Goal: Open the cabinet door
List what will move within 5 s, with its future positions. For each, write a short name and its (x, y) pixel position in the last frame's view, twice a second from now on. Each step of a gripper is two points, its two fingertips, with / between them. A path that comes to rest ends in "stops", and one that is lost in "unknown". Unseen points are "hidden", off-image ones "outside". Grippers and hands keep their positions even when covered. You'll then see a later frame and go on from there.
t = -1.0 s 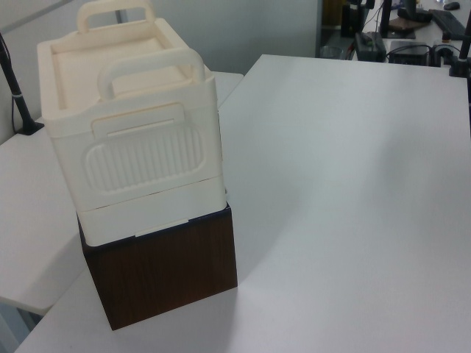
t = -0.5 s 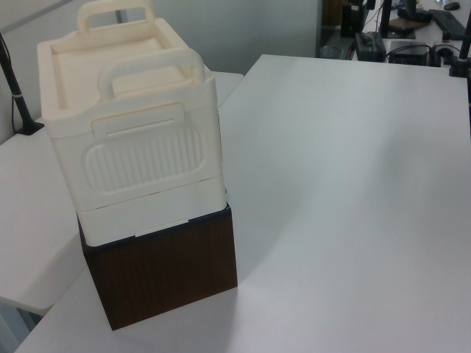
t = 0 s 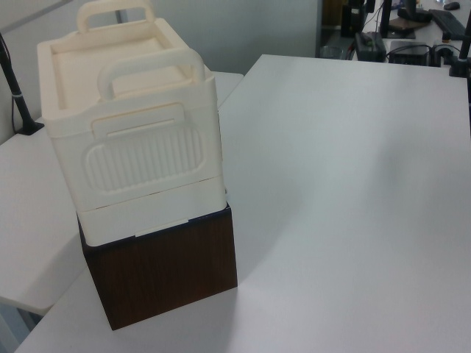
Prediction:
gripper: (371, 12)/(357, 22) (369, 14)/(356, 24) (367, 16)/(354, 26) (365, 21)/(353, 31) (346, 36)/(345, 44) (308, 64)/(319, 75) (277, 71)/(290, 86) (253, 91)/(264, 112) (232, 103)/(239, 126) (227, 111)/(233, 129) (227, 117)/(233, 133)

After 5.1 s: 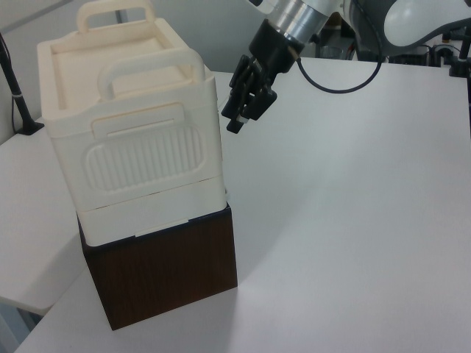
cream plastic cabinet door: (197, 110) (197, 110) (197, 110) (197, 110) (197, 110) (201, 108) (216, 102) (227, 95) (233, 89) (235, 85) (235, 84)
gripper: (226, 116)/(232, 131) (222, 115)/(226, 128) (220, 125)/(223, 134) (217, 125)/(219, 131) (217, 126)/(218, 130) (222, 125)/(223, 129) (269, 106)/(271, 112) (325, 59)/(328, 77) (356, 30)/(348, 47) (371, 23)/(357, 38) (373, 21)/(359, 35)

